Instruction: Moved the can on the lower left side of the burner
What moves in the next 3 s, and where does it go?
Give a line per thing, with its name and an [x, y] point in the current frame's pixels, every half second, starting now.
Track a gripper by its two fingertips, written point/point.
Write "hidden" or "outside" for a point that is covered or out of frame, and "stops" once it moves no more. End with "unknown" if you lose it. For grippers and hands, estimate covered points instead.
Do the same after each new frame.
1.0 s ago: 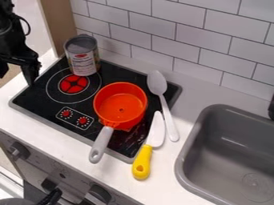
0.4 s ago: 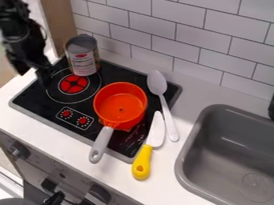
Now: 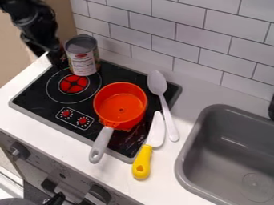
tin can with label: [83, 55] [83, 55] [82, 55] [82, 55] [79, 59] [69, 69] [51, 82]
black robot gripper: [58, 68]/[39, 56] [85, 49]/[66, 35] [93, 44]/[74, 31] [97, 44]/[76, 33] [97, 49]/[74, 39] [88, 62]/[63, 53] [71, 77]/[45, 66]

